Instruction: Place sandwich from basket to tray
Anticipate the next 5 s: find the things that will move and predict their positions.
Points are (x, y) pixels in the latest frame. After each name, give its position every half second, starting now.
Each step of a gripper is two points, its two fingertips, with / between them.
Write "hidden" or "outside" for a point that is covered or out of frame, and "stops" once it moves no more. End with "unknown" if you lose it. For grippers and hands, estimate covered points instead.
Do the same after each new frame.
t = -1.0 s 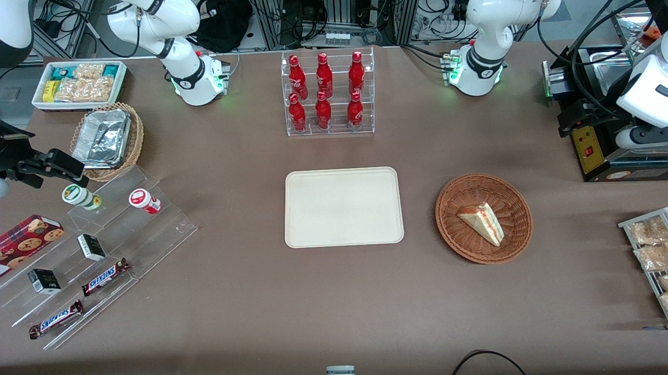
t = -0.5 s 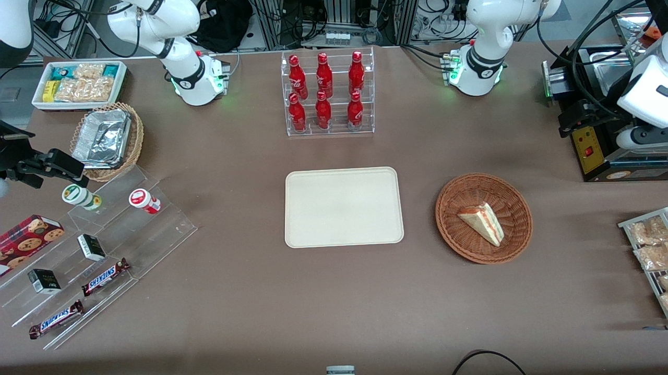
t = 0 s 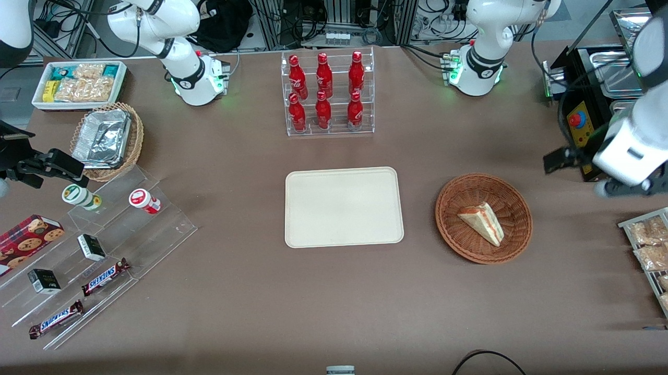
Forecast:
triangular sandwich: (482, 223) (482, 223) (482, 223) (482, 223) (482, 223) (482, 223) (491, 218) (498, 211) (436, 199) (376, 201) (350, 201)
gripper: (547, 171)/(590, 167) (521, 210)/(557, 204) (497, 225)/(524, 211) (480, 219)/(501, 200) (477, 218)/(496, 198) (474, 223)/(491, 204) (480, 220)/(486, 214) (500, 202)/(504, 199) (436, 186)/(441, 184) (370, 183)/(375, 182) (348, 187)/(352, 187)

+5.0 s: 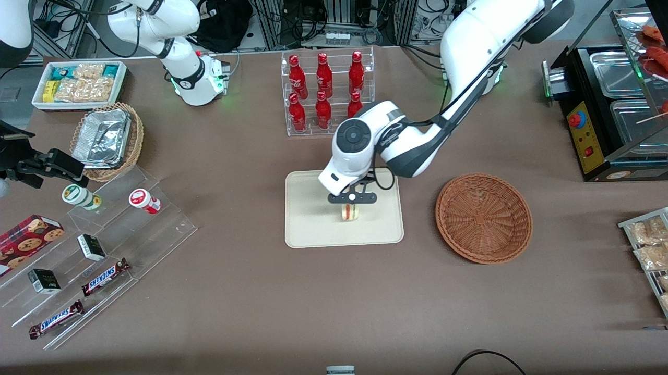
gripper: (349, 186)/(353, 186) (345, 194)/(350, 193) (342, 194)/(347, 193) (334, 197)/(351, 195) (344, 195)/(374, 185) (409, 184)/(441, 165) (494, 140)/(534, 122) (551, 127)/(595, 119) (563, 127)/(606, 123) (557, 133)/(601, 131) (566, 127)/(611, 123)

